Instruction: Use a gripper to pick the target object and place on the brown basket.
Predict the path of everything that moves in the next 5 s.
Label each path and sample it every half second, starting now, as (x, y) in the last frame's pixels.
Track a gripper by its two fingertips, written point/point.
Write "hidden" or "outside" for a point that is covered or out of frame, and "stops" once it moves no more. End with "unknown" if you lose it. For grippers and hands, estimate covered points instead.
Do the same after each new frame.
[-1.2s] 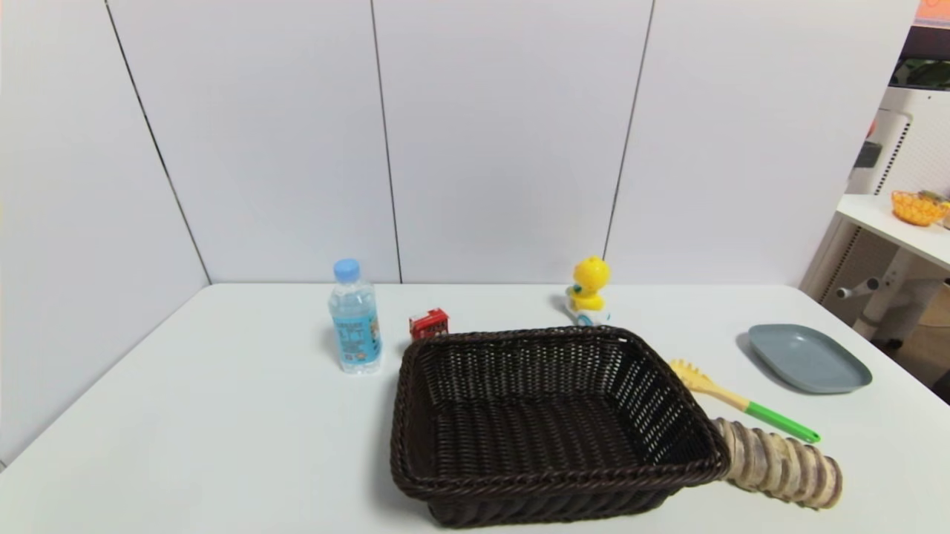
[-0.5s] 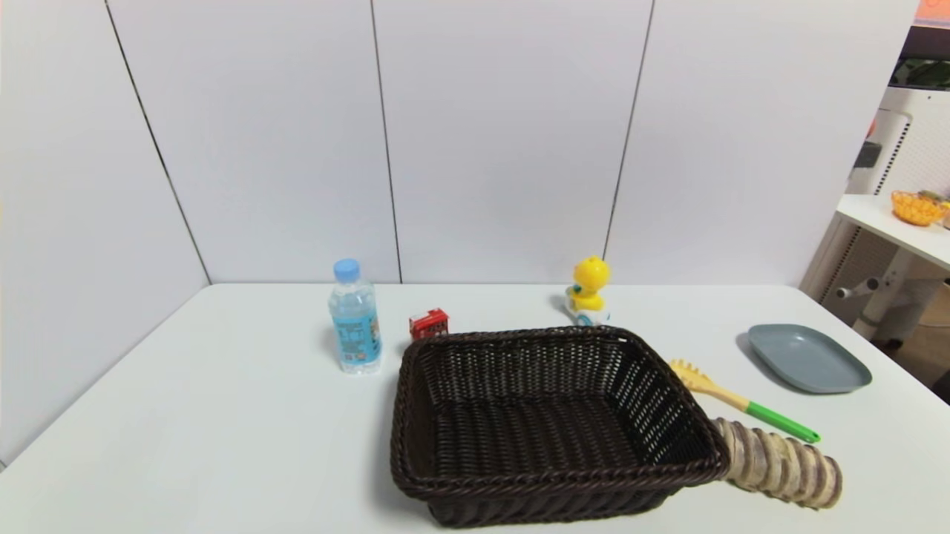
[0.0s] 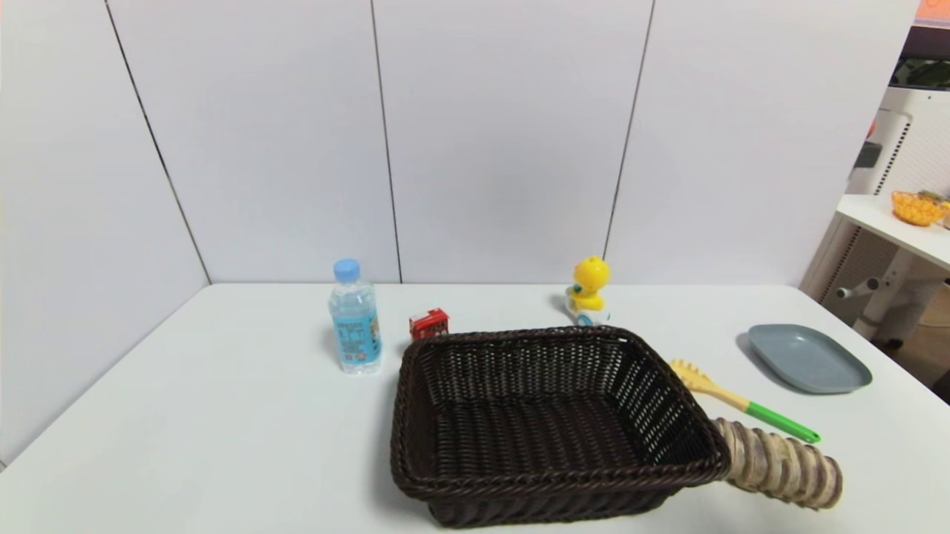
yellow duck toy on wheels: (589, 292) (589, 292) (589, 292) (589, 292) (589, 292) (589, 292) (589, 292) (589, 292) (590, 290) (589, 280) (588, 257)
robot's right gripper: outside (834, 74)/(928, 70) (636, 169)/(685, 154) (584, 221)/(626, 204) (585, 258)/(623, 243) (581, 282)/(618, 268) (566, 287)/(603, 271) (557, 281)/(593, 266) (556, 282)/(588, 268) (570, 270)/(578, 267) (573, 254)/(581, 251)

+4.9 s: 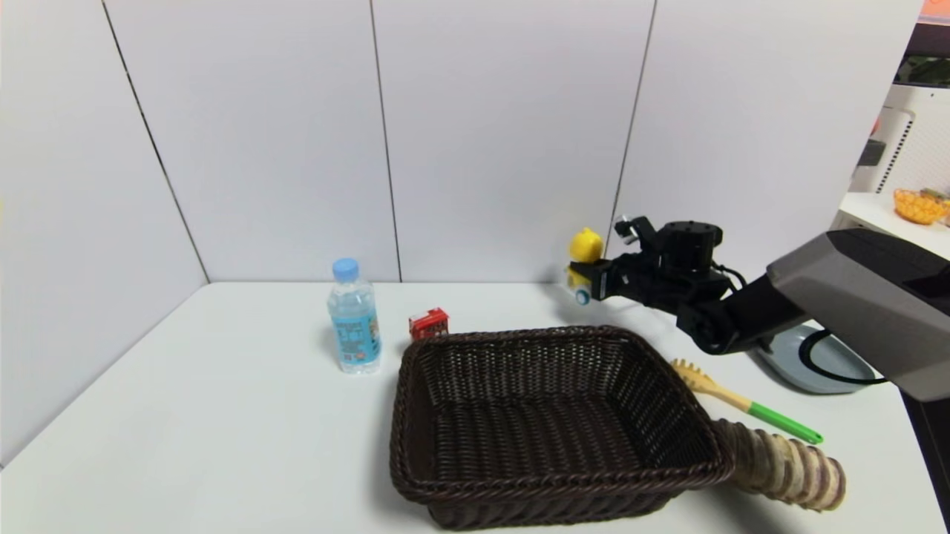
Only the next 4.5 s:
yellow duck toy on wheels: (585, 266) (610, 199) (614, 258) (616, 326) (577, 355) (552, 381) (605, 425) stops
robot's right gripper: (572, 258)/(579, 255) (592, 192)/(601, 190) (610, 203)/(616, 197) (595, 312)/(599, 298) (552, 335)/(557, 322) (538, 356)/(551, 323) (573, 295)/(595, 254) (752, 270)/(774, 225) (894, 454)/outside outside

